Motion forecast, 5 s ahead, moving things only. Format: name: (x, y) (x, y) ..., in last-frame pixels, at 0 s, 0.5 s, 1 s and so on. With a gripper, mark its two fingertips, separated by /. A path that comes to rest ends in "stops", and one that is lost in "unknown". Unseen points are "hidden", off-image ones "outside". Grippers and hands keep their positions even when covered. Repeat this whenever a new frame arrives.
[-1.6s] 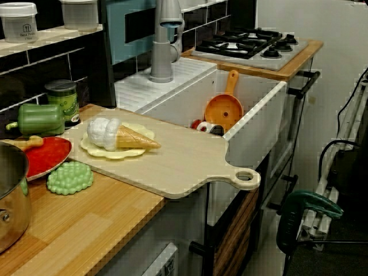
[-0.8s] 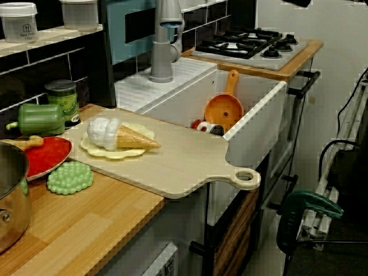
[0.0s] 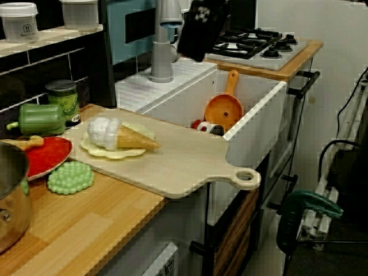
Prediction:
toy ice cream cone: (120, 136) (120, 136) (120, 136) (120, 136) (120, 136) (120, 136) (120, 136) (118, 136) (116, 136) (106, 140) (99, 142)
pale yellow scalloped plate: (117, 141) (117, 141) (117, 141) (117, 141) (117, 141) (117, 141) (117, 141) (117, 141) (117, 141) (111, 145) (106, 146)
black robot gripper: (189, 57)/(205, 41) (146, 77)/(163, 60) (121, 88)/(139, 71) (126, 92)/(143, 74) (135, 98)/(150, 79) (140, 107)/(154, 87) (131, 128)/(145, 107) (124, 140)/(136, 118) (117, 147)/(129, 123) (111, 149)/(122, 124) (111, 146)/(118, 122)

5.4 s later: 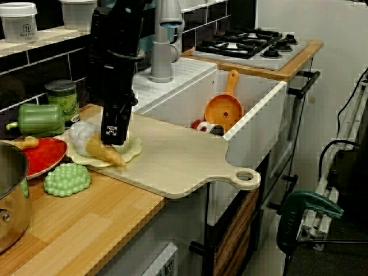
toy ice cream cone: (94, 144) (94, 144) (93, 144) (93, 144) (92, 142) (92, 141) (92, 139) (90, 138) (88, 136) stops
black robot gripper: (113, 143)/(115, 118) (101, 139)/(114, 117) (90, 135)/(113, 116) (78, 130)/(112, 114) (72, 133)/(110, 119) (68, 137)/(108, 126) (64, 142)/(105, 132) (62, 144)/(102, 134) (62, 143)/(98, 132) (73, 143)/(108, 131) (84, 143)/(118, 130)

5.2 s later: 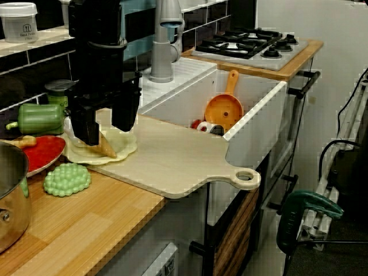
toy ice cream cone: (87, 136) (87, 136) (87, 136) (87, 136) (88, 136) (89, 137) (90, 138) (90, 114) (96, 96) (113, 90) (130, 83)
black robot gripper: (89, 143)/(122, 130) (90, 144)/(122, 130) (91, 145)/(122, 131) (91, 147)/(120, 132) (84, 152)/(113, 137) (87, 156)/(114, 142) (91, 159)/(114, 146) (91, 136)/(115, 122) (96, 119)/(121, 106) (109, 112)/(134, 102) (122, 105)/(147, 99)

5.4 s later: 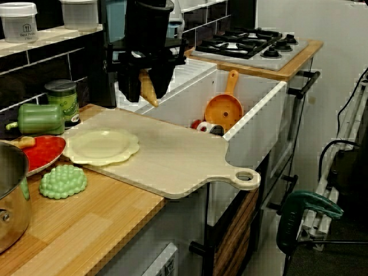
toy ice cream cone: (144, 78) (149, 96) (151, 110) (150, 116) (149, 122) (160, 127) (171, 133) (168, 138) (156, 144) (154, 145) (152, 145)
black robot gripper: (132, 100)/(158, 96) (137, 117)/(164, 114) (140, 130)/(167, 127) (139, 136)/(165, 133) (137, 142)/(163, 139) (147, 146)/(173, 144) (157, 151)/(183, 150) (151, 149)/(180, 147) (133, 143)/(168, 139) (119, 130)/(157, 125) (105, 118)/(145, 112)

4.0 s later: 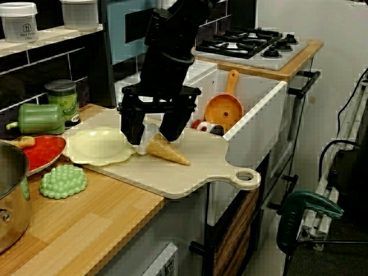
black robot gripper: (133, 143)/(168, 139) (119, 130)/(157, 125) (105, 118)/(145, 112) (87, 121)/(128, 111) (69, 123)/(111, 111) (55, 132)/(97, 117) (43, 145)/(86, 128) (32, 159)/(74, 139) (21, 169)/(58, 146) (11, 173)/(36, 150) (0, 178)/(14, 153)

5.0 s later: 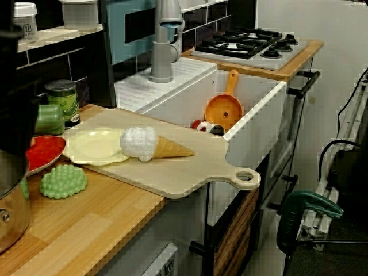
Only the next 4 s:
black robot gripper: (0, 178)/(14, 153) (0, 183)/(12, 157) (0, 187)/(10, 162) (0, 186)/(8, 162) (0, 164)/(7, 141) (25, 159)/(49, 139) (51, 154)/(90, 136) (75, 161)/(111, 146) (100, 168)/(133, 155)

